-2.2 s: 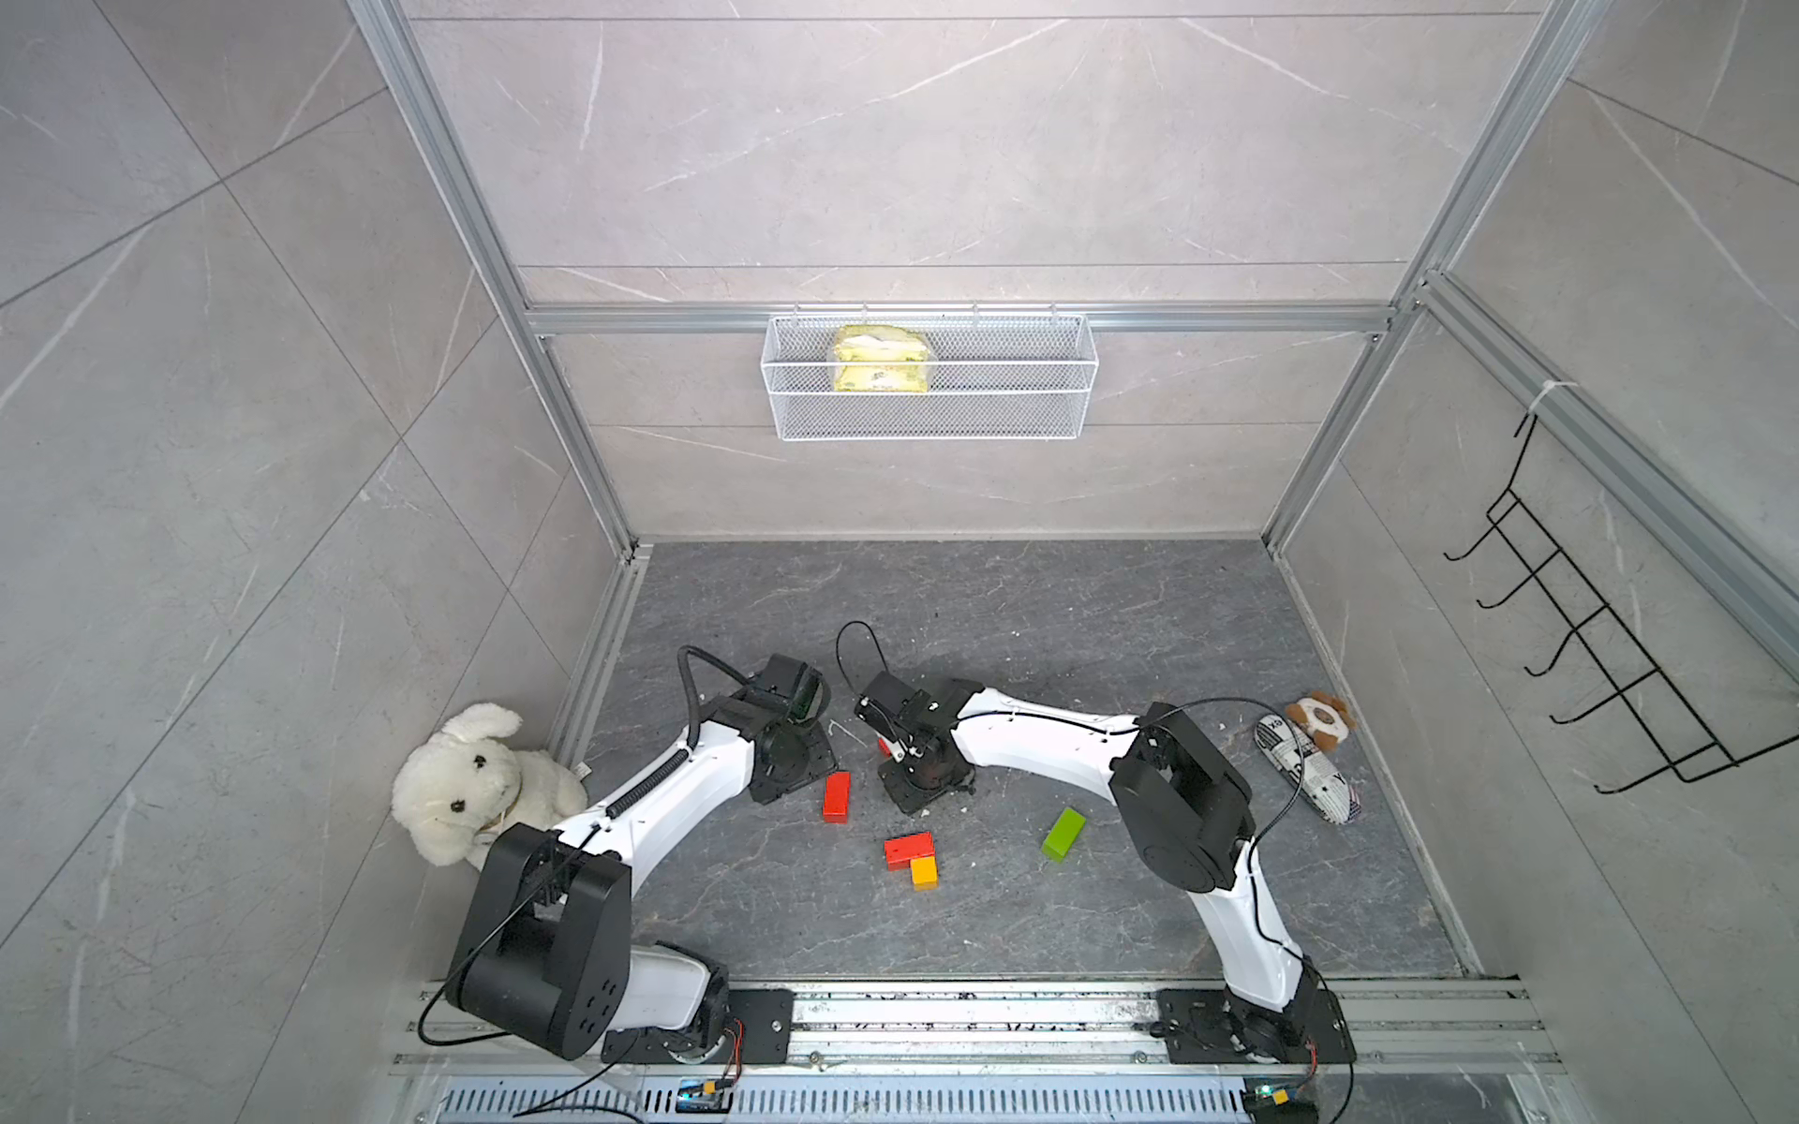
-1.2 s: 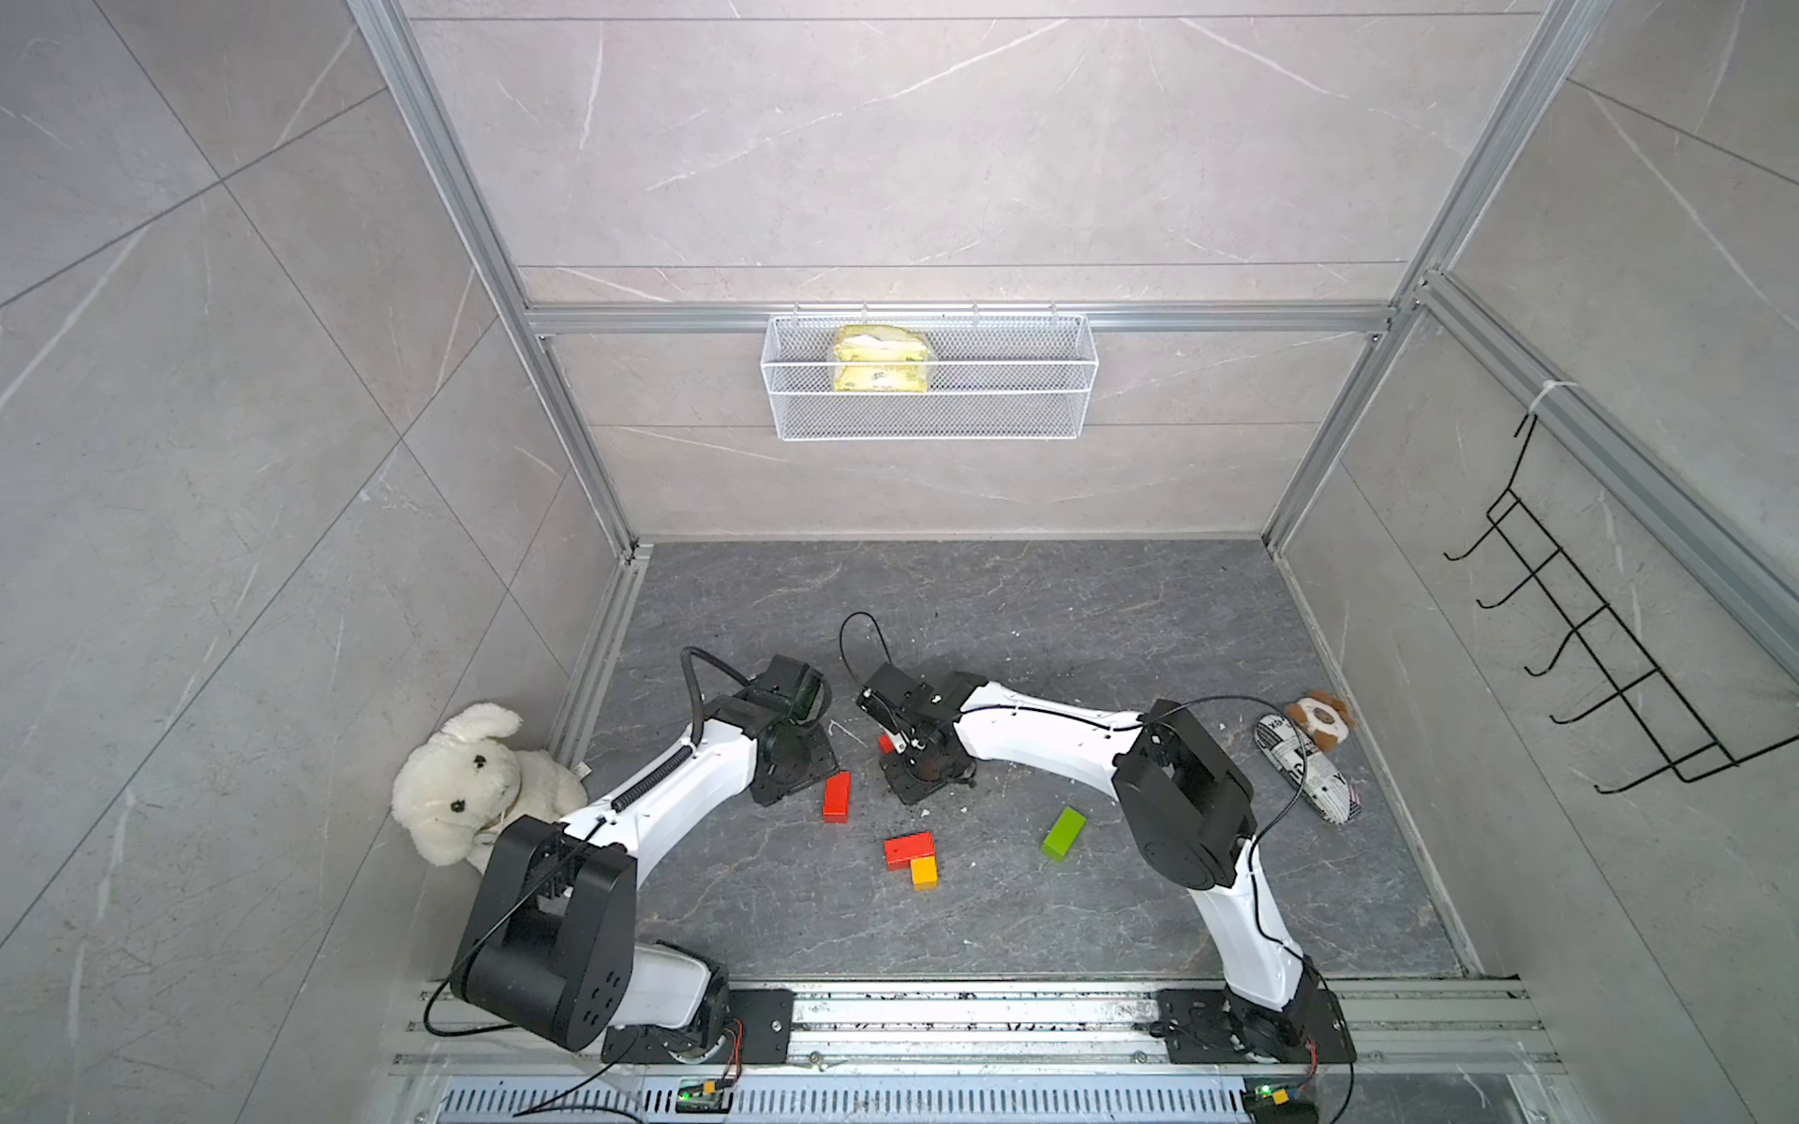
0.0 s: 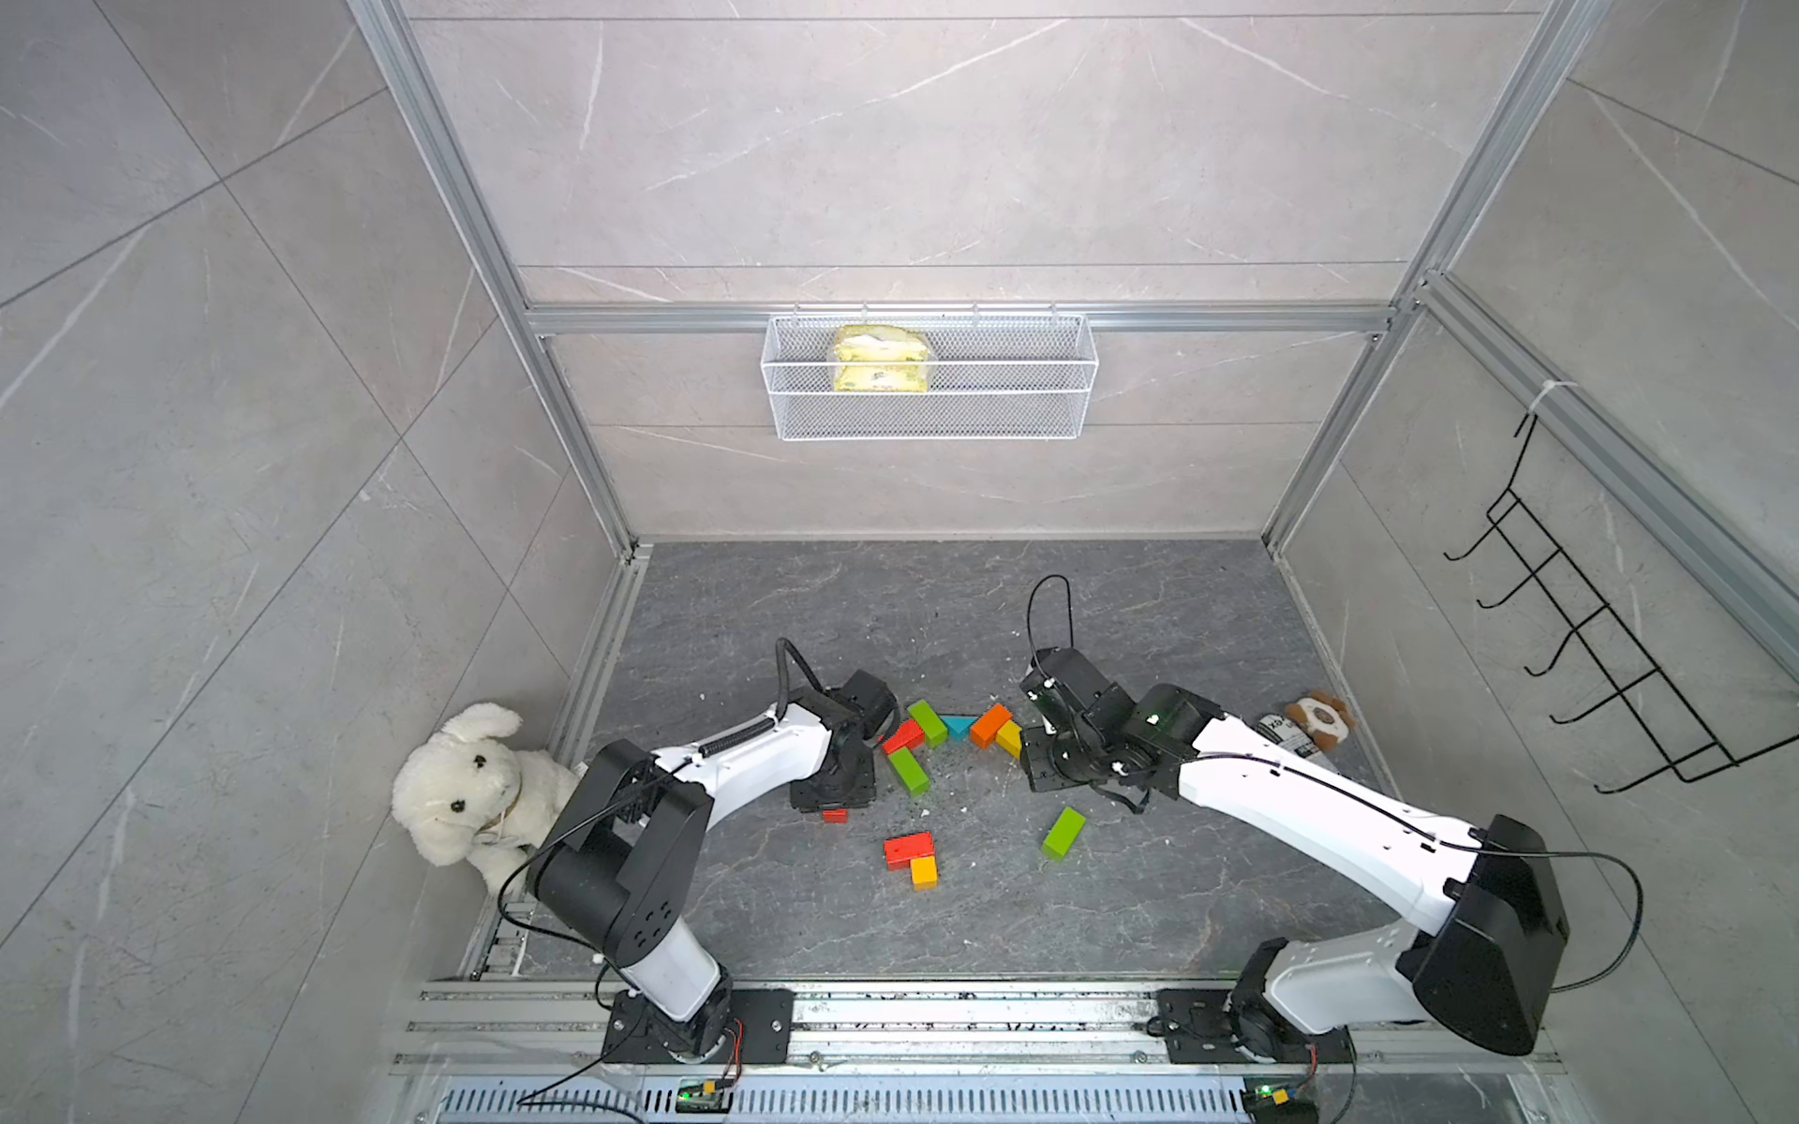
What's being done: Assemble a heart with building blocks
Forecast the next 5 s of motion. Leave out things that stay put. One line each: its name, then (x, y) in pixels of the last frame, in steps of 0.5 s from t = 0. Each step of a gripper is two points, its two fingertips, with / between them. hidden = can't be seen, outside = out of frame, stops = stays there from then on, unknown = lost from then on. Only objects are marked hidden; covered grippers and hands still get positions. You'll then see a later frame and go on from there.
red rectangular block: (835, 795) (840, 778) hidden (1001, 790) stops
robot's left gripper: (821, 801)/(850, 798) (829, 780)/(850, 781) (983, 759)/(1003, 767) (986, 782)/(1017, 795) (998, 778)/(1016, 787) (997, 773)/(1025, 787) (983, 769)/(1020, 787) (916, 730)/(960, 742) (886, 747)/(931, 756) (868, 744)/(913, 750) (817, 765)/(859, 758)
robot's right gripper: (1022, 763)/(1053, 757) (1047, 753)/(1074, 752) (1080, 746)/(1106, 748) (1088, 762)/(1116, 764) (1089, 768)/(1115, 770) (1090, 771)/(1117, 773) (1086, 775)/(1130, 780) (1061, 819)/(1112, 826) (1044, 825)/(1082, 830) (1050, 839)/(1076, 841) (1002, 858)/(1020, 849)

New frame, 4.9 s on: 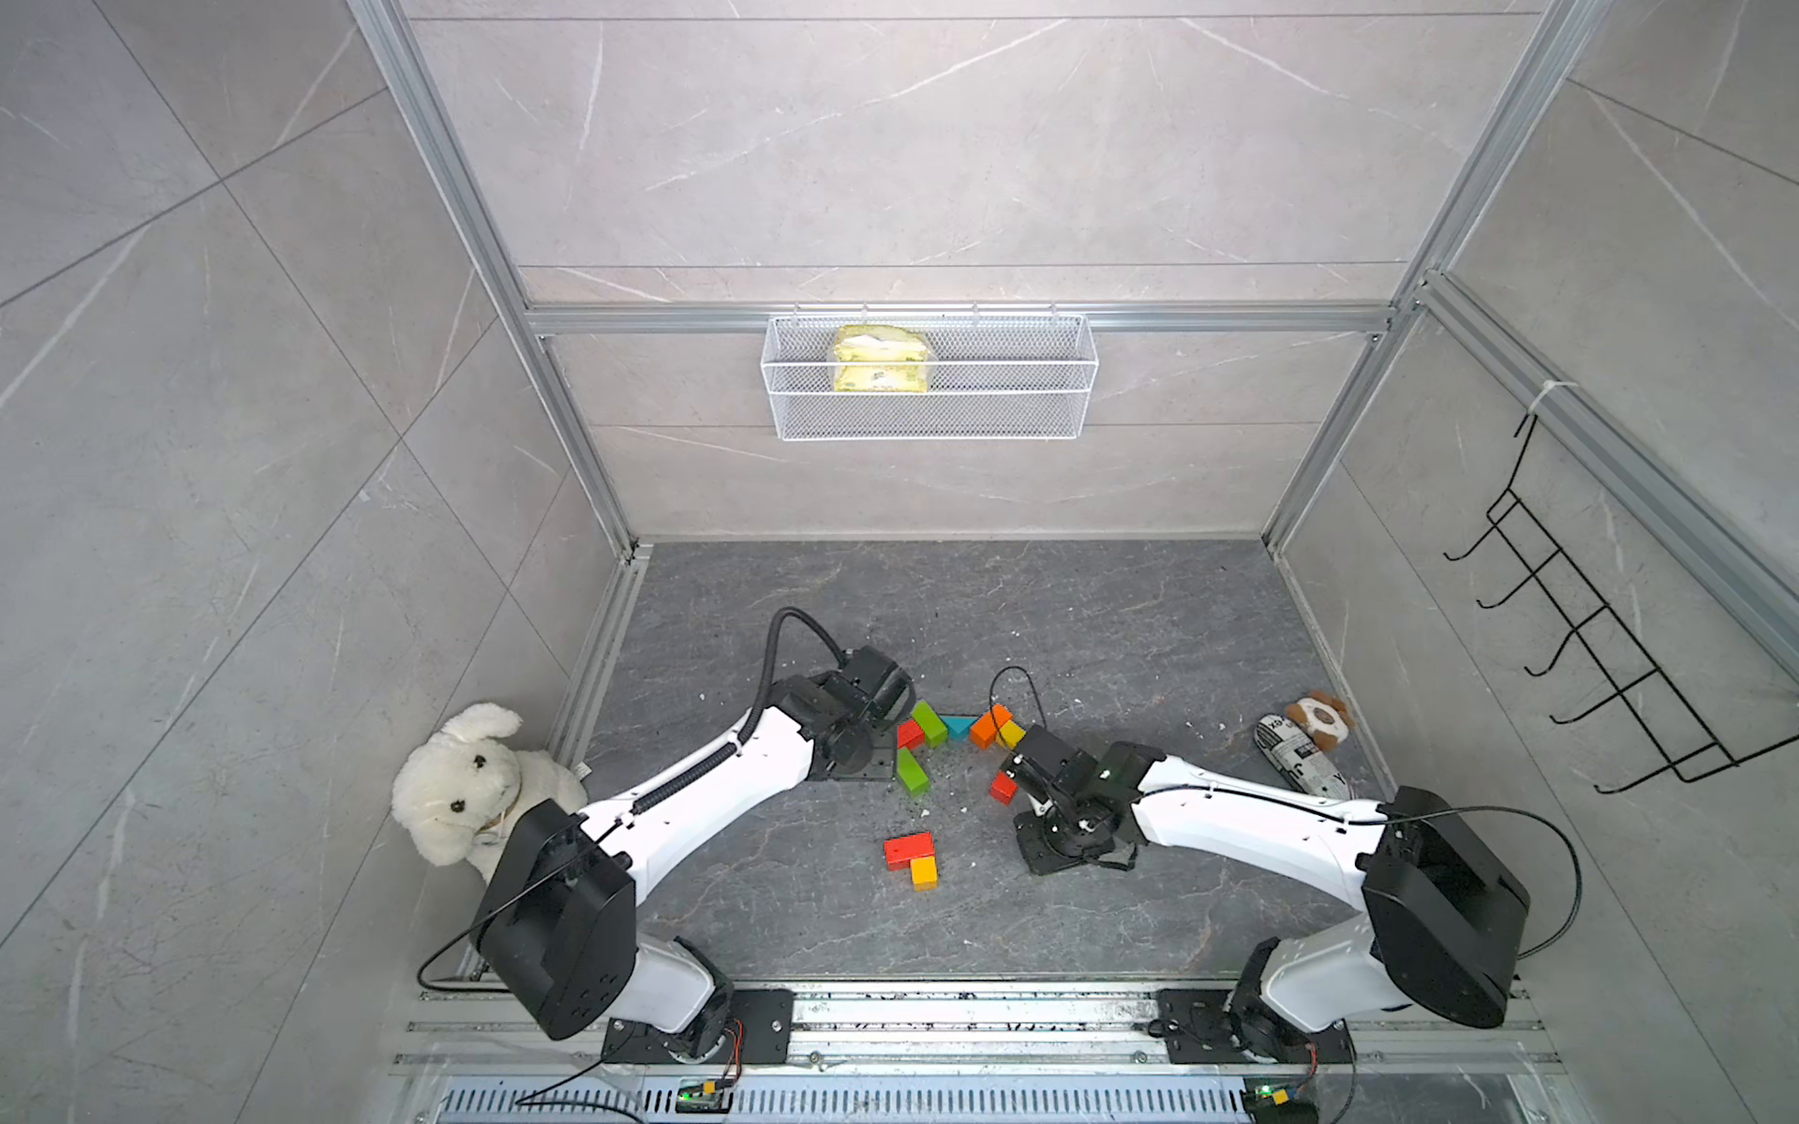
robot's left gripper: (838, 759)/(882, 758) (800, 785)/(841, 770) (805, 800)/(846, 781) (806, 799)/(846, 780) (807, 802)/(847, 784) (808, 804)/(848, 786) (810, 801)/(850, 783) (828, 811)/(873, 797) (892, 831)/(937, 836) (905, 858)/(950, 872) (895, 859)/(925, 869)
robot's right gripper: (1029, 857)/(1048, 852) (947, 831)/(962, 819) (943, 840)/(957, 826) (938, 836)/(952, 822) (931, 824)/(944, 811) (931, 817)/(945, 804) (931, 818)/(948, 802) (927, 819)/(958, 790) (1006, 746)/(1059, 730) (1036, 751)/(1092, 740) (1045, 755)/(1080, 748)

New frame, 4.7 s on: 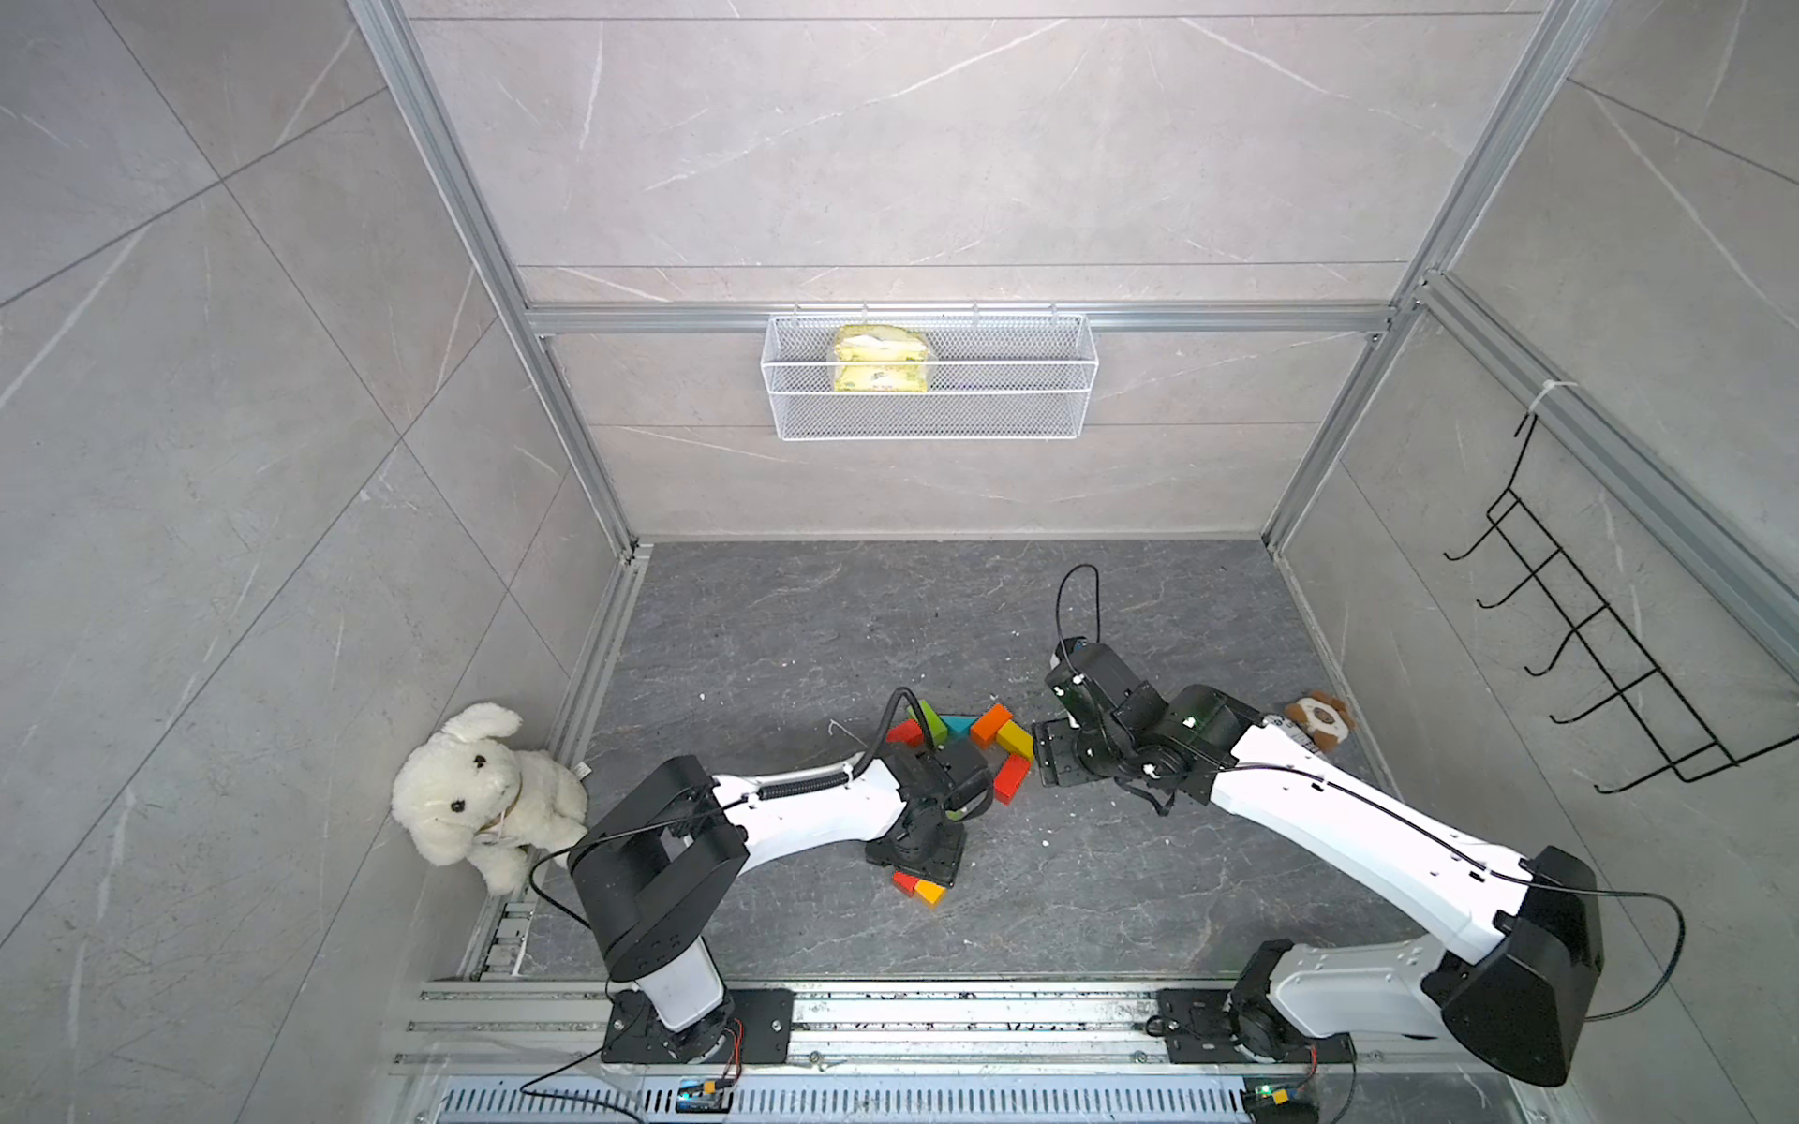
red rectangular block: (911, 868) (908, 871) (964, 829) (990, 836) (991, 840) (988, 840) (985, 833) (981, 820) stops
robot's left gripper: (900, 859)/(944, 872) (898, 861)/(917, 867) (961, 817)/(981, 826) (980, 823)/(1008, 843) (986, 818)/(1008, 834) (981, 820)/(1006, 838) (983, 819)/(1000, 832) (981, 804)/(998, 816) (986, 798)/(1002, 810) (969, 782)/(1000, 803) (884, 752)/(931, 763)
robot's right gripper: (1036, 752)/(1088, 742) (1048, 756)/(1079, 750) (1071, 744)/(1102, 741) (1119, 747)/(1151, 750) (1122, 748)/(1155, 750) (1126, 755)/(1160, 758) (1128, 756)/(1162, 759) (1128, 756)/(1162, 759) (1128, 756)/(1161, 759) (1112, 769)/(1154, 769) (1020, 862)/(1068, 841)

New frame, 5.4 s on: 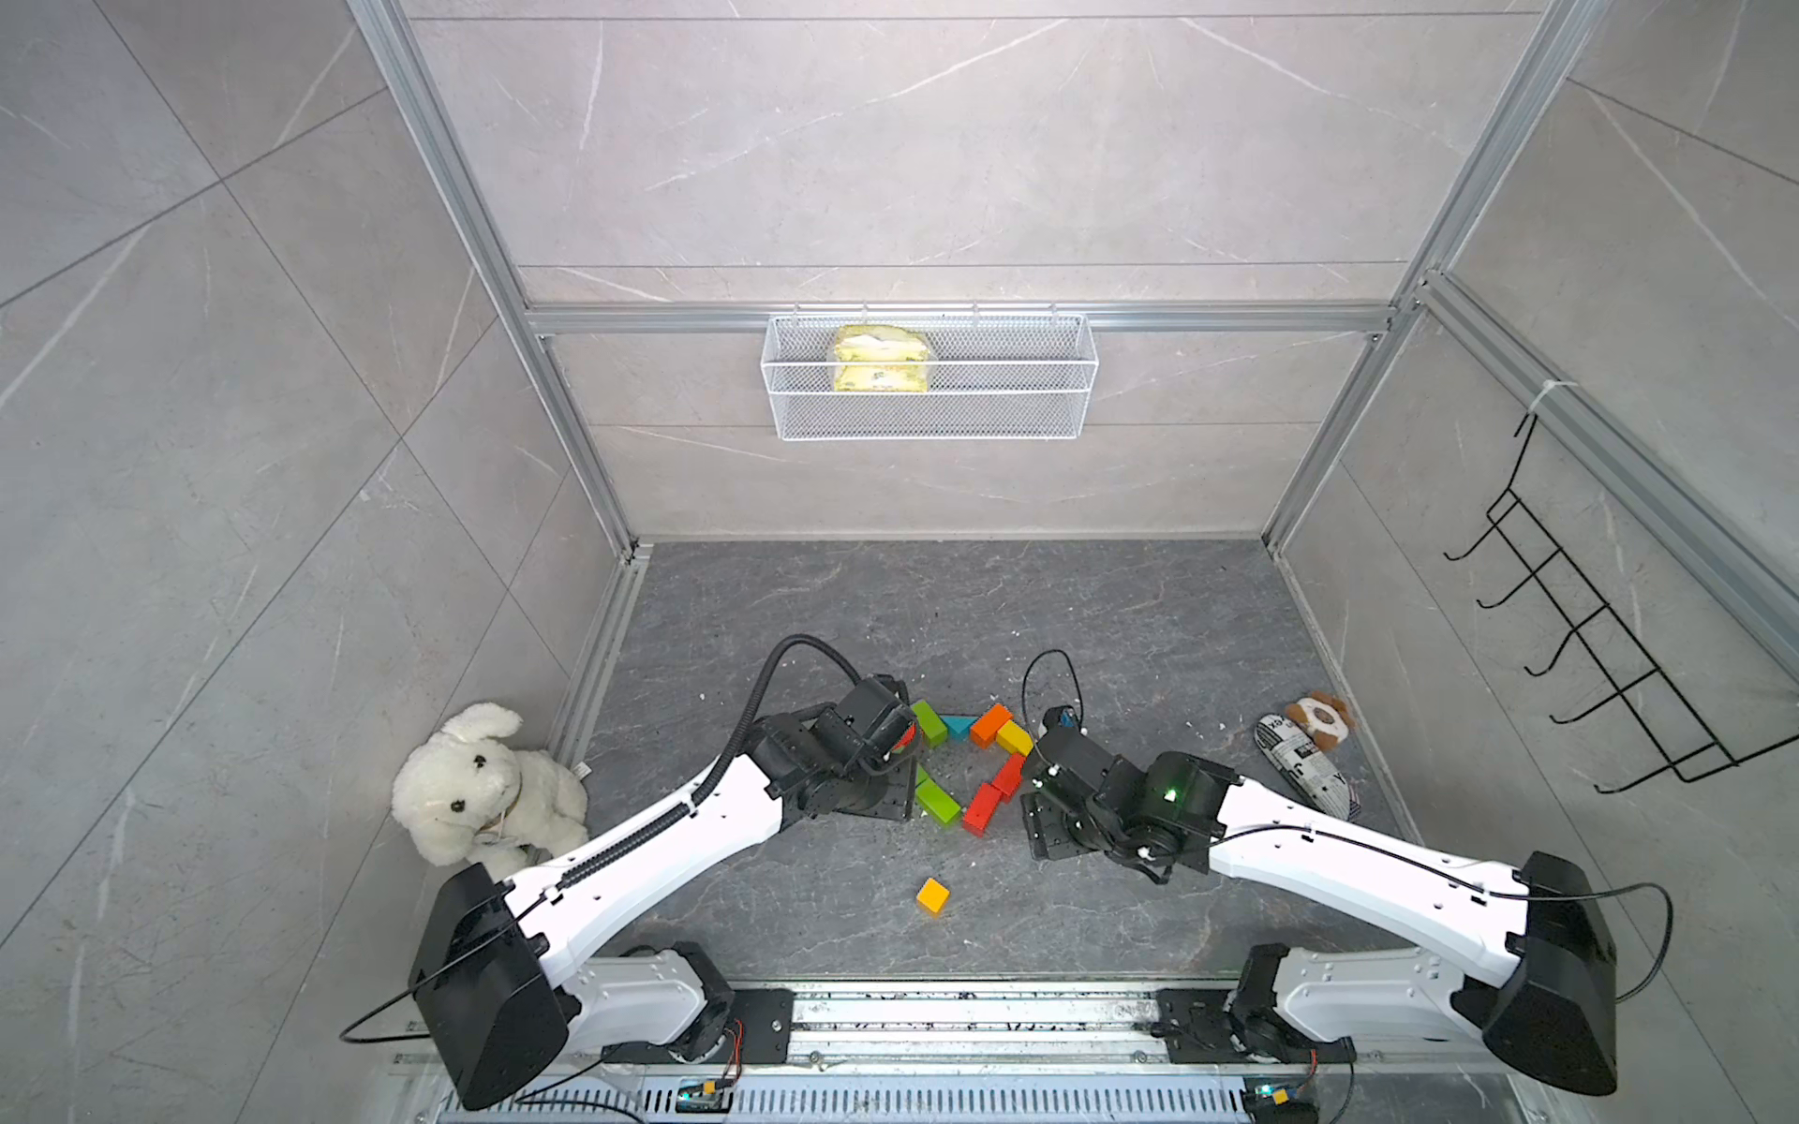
robot's left gripper: (875, 788)/(913, 792) (962, 765)/(997, 770) (967, 795)/(1005, 809) (975, 793)/(1007, 809) (981, 796)/(1006, 810) (977, 793)/(1007, 810) (893, 743)/(942, 750) (817, 795)/(862, 784) stops
robot's right gripper: (1026, 822)/(1079, 811) (1073, 817)/(1122, 820) (1085, 808)/(1136, 815) (1094, 811)/(1140, 819) (1100, 814)/(1140, 821) (1101, 815)/(1138, 821) (992, 901)/(1038, 872) (926, 922)/(957, 894) (945, 881)/(967, 866) (948, 872)/(978, 857) (947, 892)/(970, 885)

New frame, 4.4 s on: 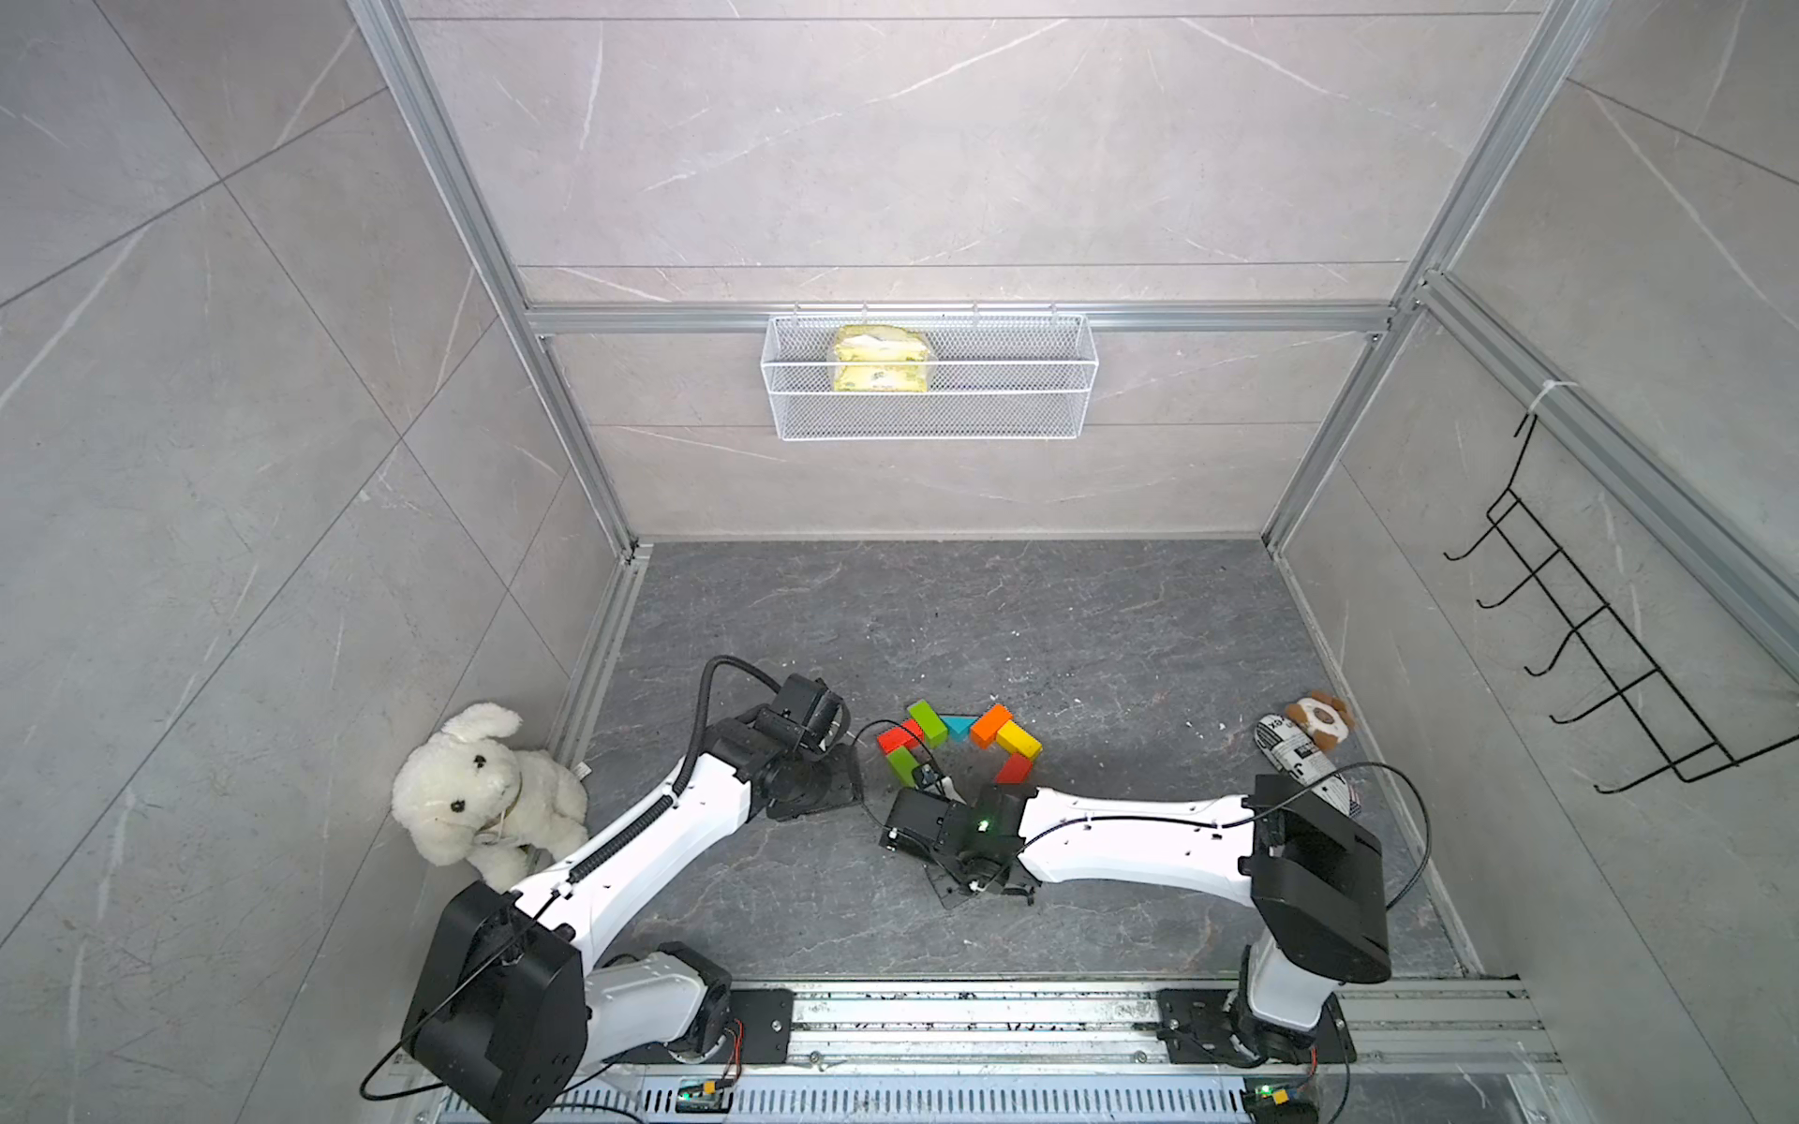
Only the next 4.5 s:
robot's left gripper: (817, 796)/(861, 786) (814, 795)/(855, 784) (811, 792)/(852, 780) (810, 792)/(852, 781) (810, 793)/(851, 783) (809, 794)/(851, 784) (792, 782)/(840, 770) (661, 719)/(731, 694) (658, 738)/(725, 719) (671, 723)/(738, 709)
robot's right gripper: (946, 872)/(980, 852) (945, 893)/(971, 884) (952, 873)/(972, 868) (950, 857)/(969, 853) (945, 846)/(976, 839) (949, 843)/(981, 834) (958, 810)/(1003, 799) (1162, 703)/(1235, 730) (1190, 718)/(1262, 740) (1140, 685)/(1206, 688)

